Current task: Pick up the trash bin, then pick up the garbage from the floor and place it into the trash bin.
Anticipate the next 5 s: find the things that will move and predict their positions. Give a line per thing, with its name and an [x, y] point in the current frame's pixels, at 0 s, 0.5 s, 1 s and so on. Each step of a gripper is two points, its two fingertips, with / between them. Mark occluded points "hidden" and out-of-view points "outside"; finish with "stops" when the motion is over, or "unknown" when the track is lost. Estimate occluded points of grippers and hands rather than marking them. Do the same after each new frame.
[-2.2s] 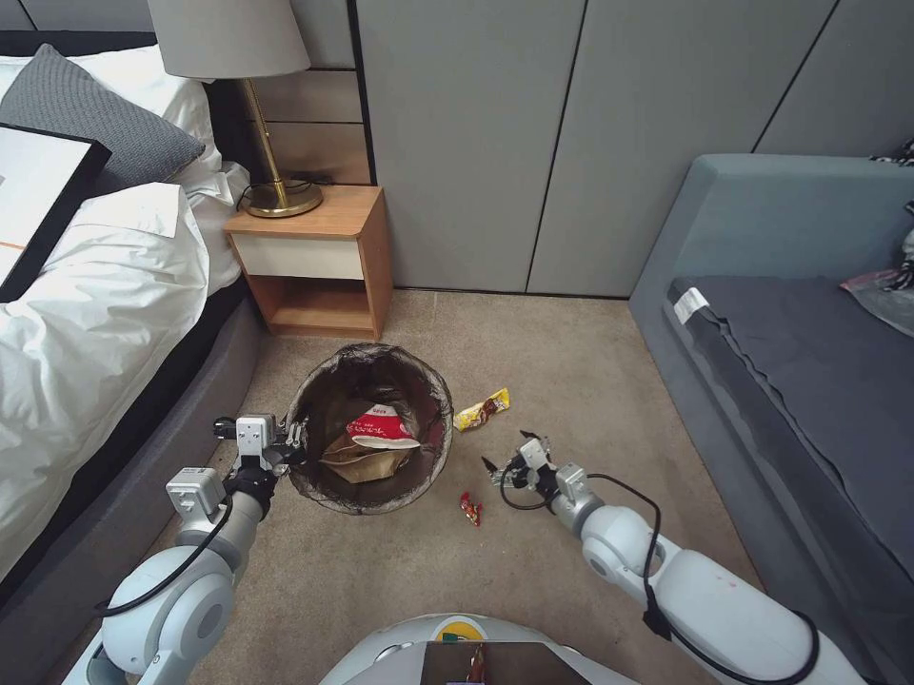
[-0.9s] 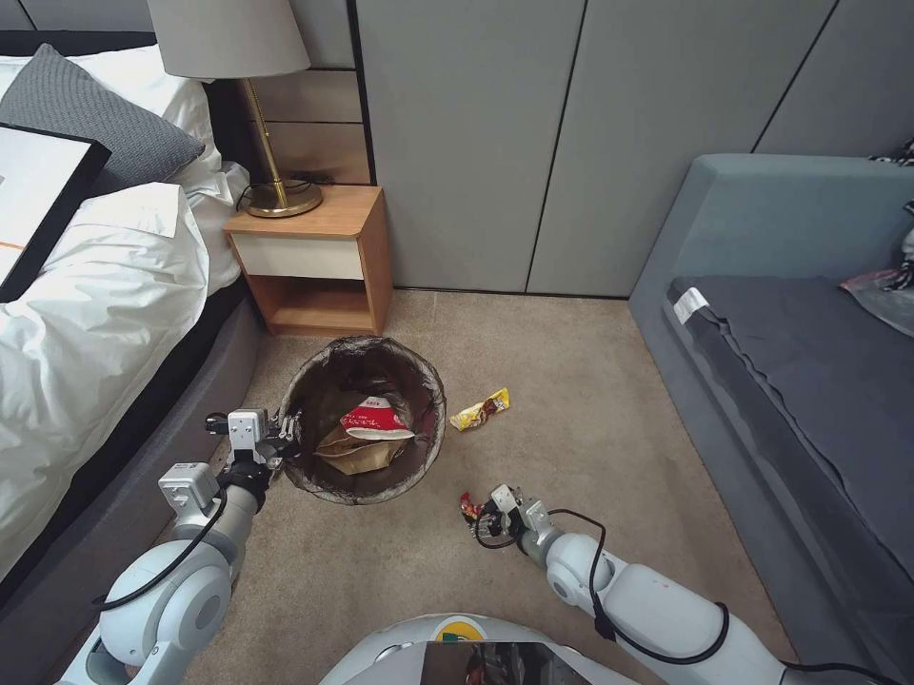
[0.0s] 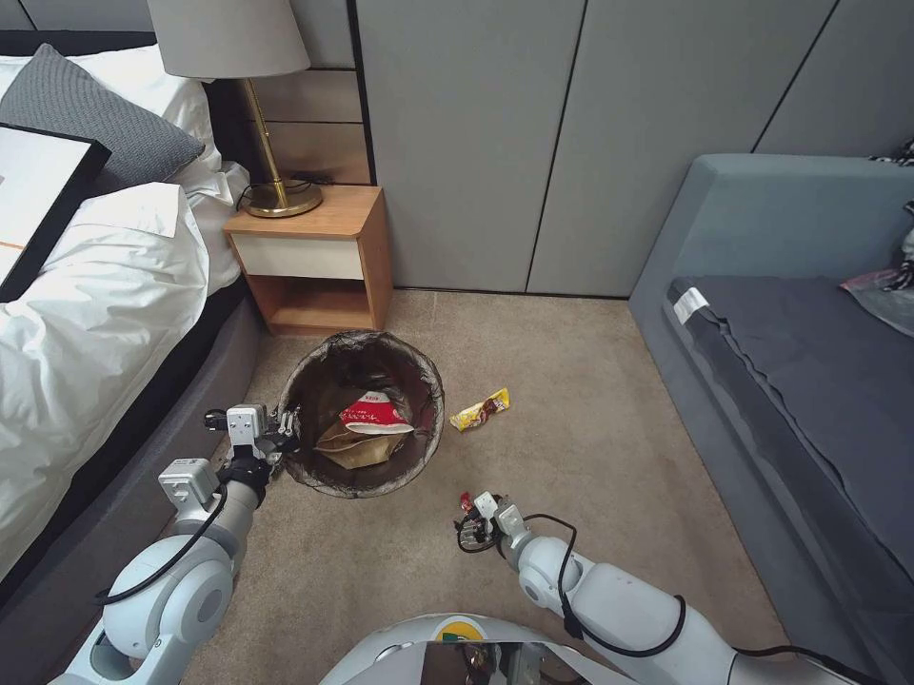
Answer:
lined round trash bin: [361, 414] [361, 414] [362, 412] [363, 411] [366, 414] [373, 428] [382, 434] [383, 433] [381, 431] stops
small red candy wrapper: [470, 508] [470, 508] [469, 509] [473, 508] [485, 480] [493, 354] [474, 258] [444, 284] [413, 337] [383, 391] [384, 467]
robot's left gripper: [301, 389]/[303, 389] [301, 389]/[304, 389] [301, 389]/[304, 389] [303, 386]/[305, 386] [306, 388]/[309, 388] [316, 402]/[318, 402] [325, 408]/[327, 408] [324, 406]/[327, 406] stops
robot's right gripper: [487, 498]/[453, 524] [482, 499]/[455, 519] [471, 505]/[460, 514] [473, 507]/[471, 508] [479, 477]/[479, 477] [491, 340]/[491, 340] [481, 225]/[481, 225] [410, 261]/[410, 261] [378, 339]/[377, 339] [375, 371]/[374, 372] [378, 374]/[360, 394]

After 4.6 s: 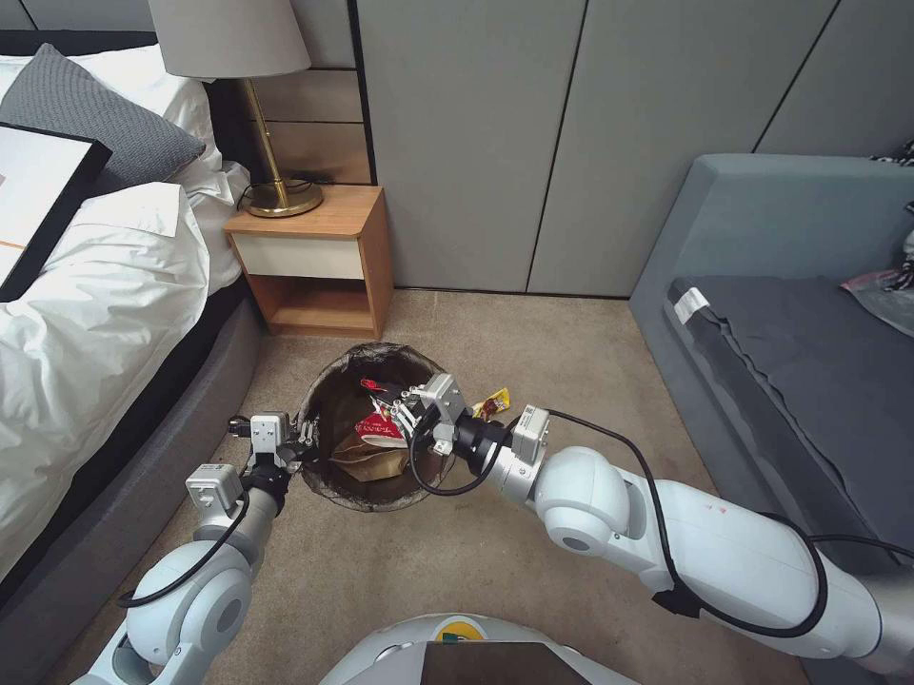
small red candy wrapper: [378, 397] [390, 464] [414, 455] stops
yellow snack wrapper: [481, 410] [481, 410] [481, 410] [481, 410] [481, 410] [481, 412] [482, 422] [483, 432] [484, 443] stops
robot's right gripper: [374, 373]/[374, 374] [380, 377]/[356, 404] [396, 361]/[350, 408] [498, 280]/[446, 297] [612, 329]/[551, 335] [621, 376]/[558, 379] [617, 384]/[554, 387] [618, 382]/[554, 385] [616, 381]/[553, 385] [611, 381]/[548, 386] [565, 381]/[514, 389]

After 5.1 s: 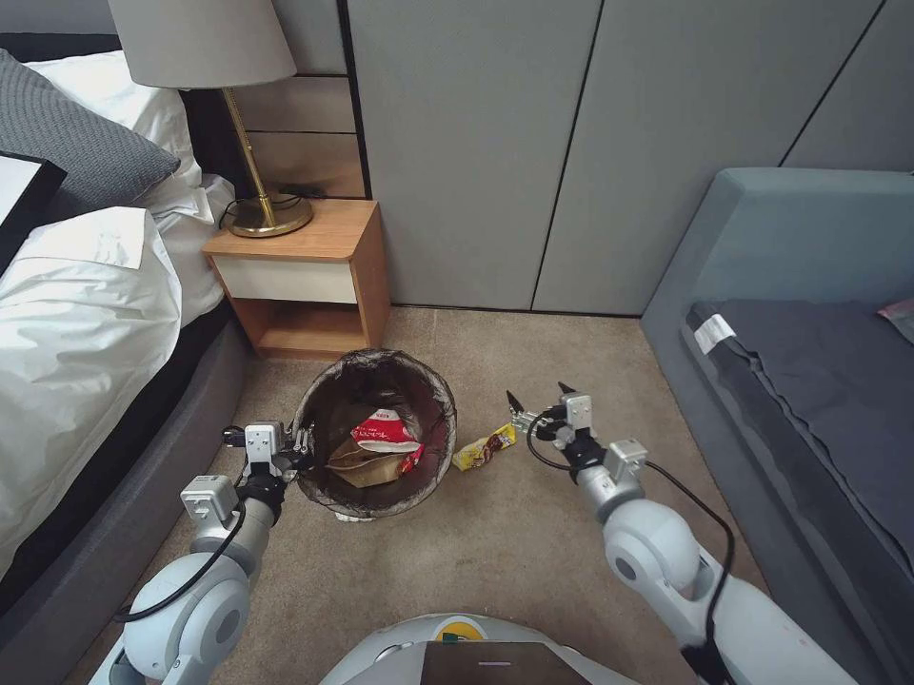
robot's right gripper: [557, 384]/[508, 392] [533, 389]/[491, 399] [505, 406]/[465, 411] [498, 413]/[458, 414] [498, 422]/[458, 420] [501, 427]/[461, 425] [490, 439]/[451, 436] [484, 443]/[446, 440] [488, 450]/[451, 448] [492, 451]/[461, 449] [482, 449]/[471, 448]

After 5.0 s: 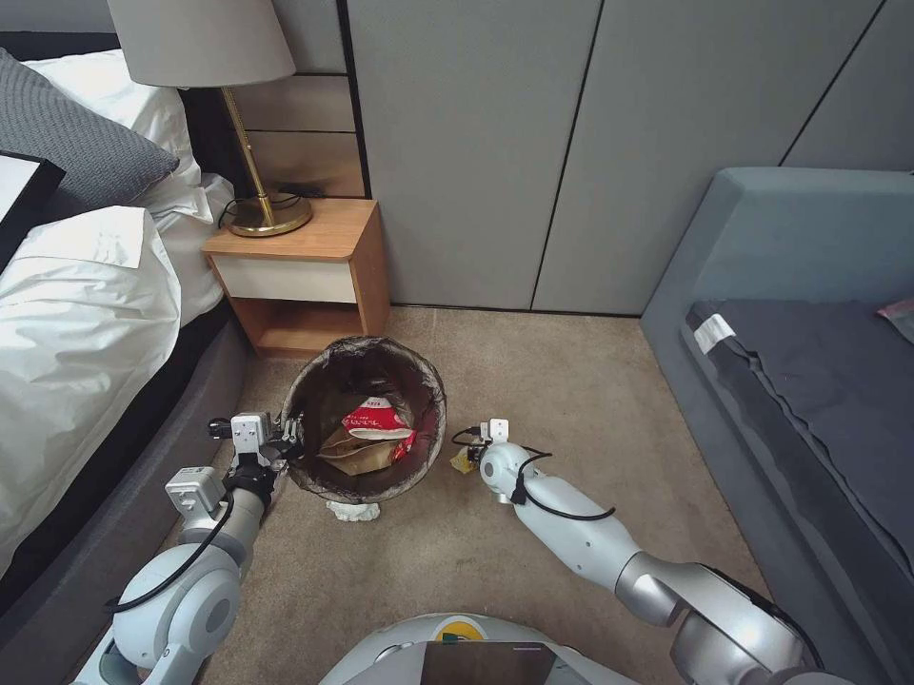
yellow snack wrapper: [478, 448] [478, 440] [490, 399] [511, 327] [510, 257] [475, 255] [419, 305] [375, 360] [362, 387] [371, 410] [386, 420]
robot's right gripper: [482, 449]/[471, 448] [476, 448]/[476, 448] [474, 444]/[474, 444] [495, 394]/[495, 394] [519, 310]/[519, 310] [506, 239]/[506, 239] [436, 311]/[435, 311] [384, 358]/[384, 358] [369, 381]/[368, 381] [363, 393]/[363, 393] [380, 374]/[356, 398]

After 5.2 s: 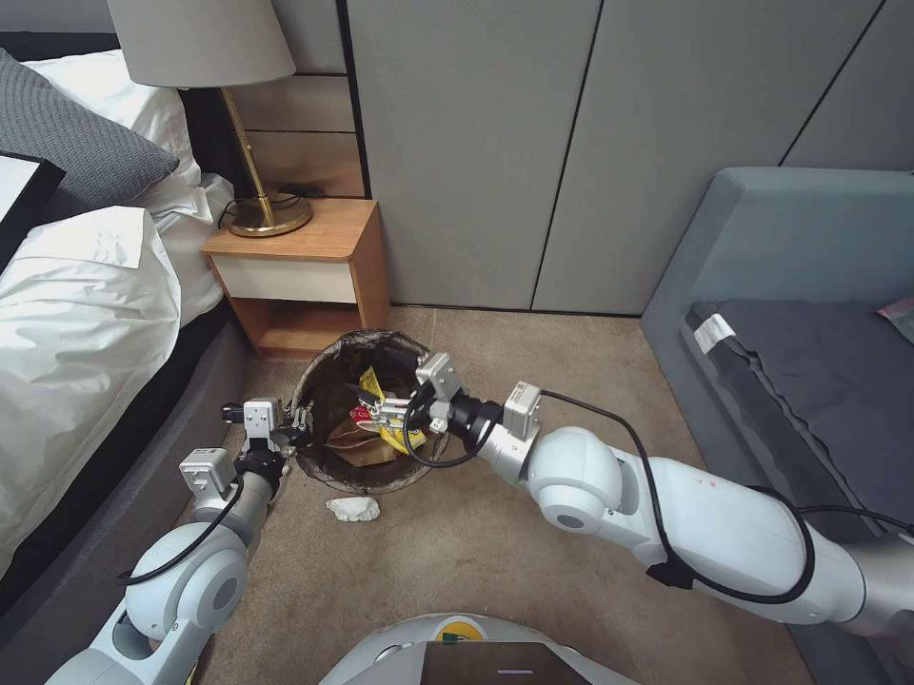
crumpled white tissue: [353, 510] [353, 510] [353, 510] [353, 510] [355, 509] [363, 506] [396, 503] [445, 499] [494, 495] [508, 495] [510, 495]
robot's right gripper: [388, 353]/[352, 388] [501, 270]/[446, 297] [616, 286]/[554, 295] [639, 357]/[574, 362] [632, 370]/[567, 372] [627, 369]/[563, 371] [624, 367]/[561, 369] [621, 367]/[558, 370] [622, 368]/[558, 371] [629, 370]/[565, 372] [623, 373]/[564, 376]

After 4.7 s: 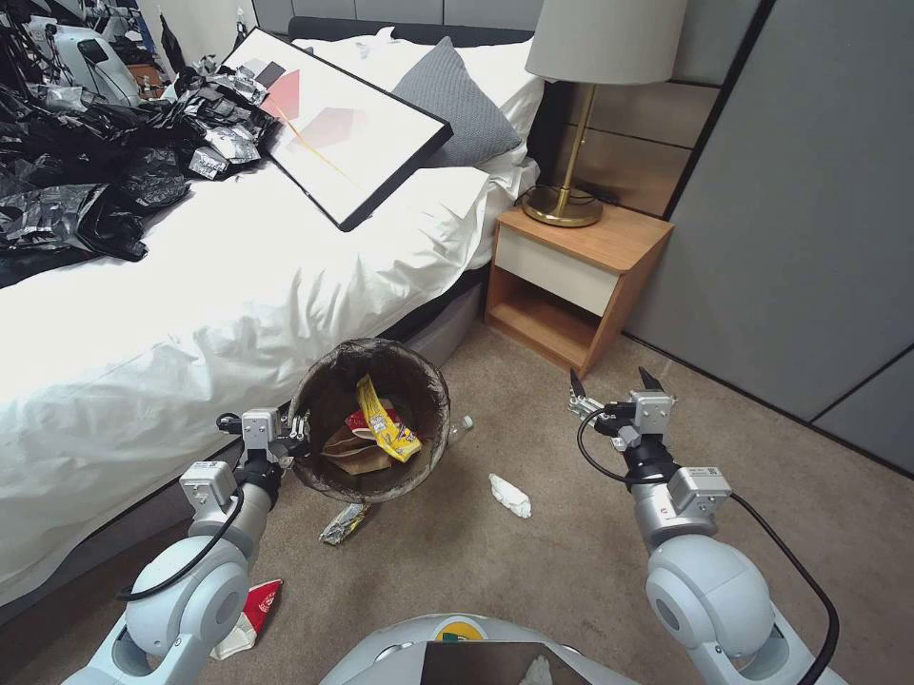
crumpled white tissue: [510, 495] [510, 495] [510, 495] [510, 495] [510, 495] [508, 496] [505, 496] [504, 493] [502, 490] [502, 461] [507, 362]
robot's right gripper: [639, 369]/[574, 370] [602, 376]/[548, 385] [558, 401]/[519, 422] [532, 430]/[502, 456] [523, 438]/[498, 466] [528, 467]/[503, 496] [524, 477]/[498, 506] [512, 482]/[496, 500] [499, 495]/[497, 498] [498, 476]/[497, 476] [507, 362]/[507, 362]

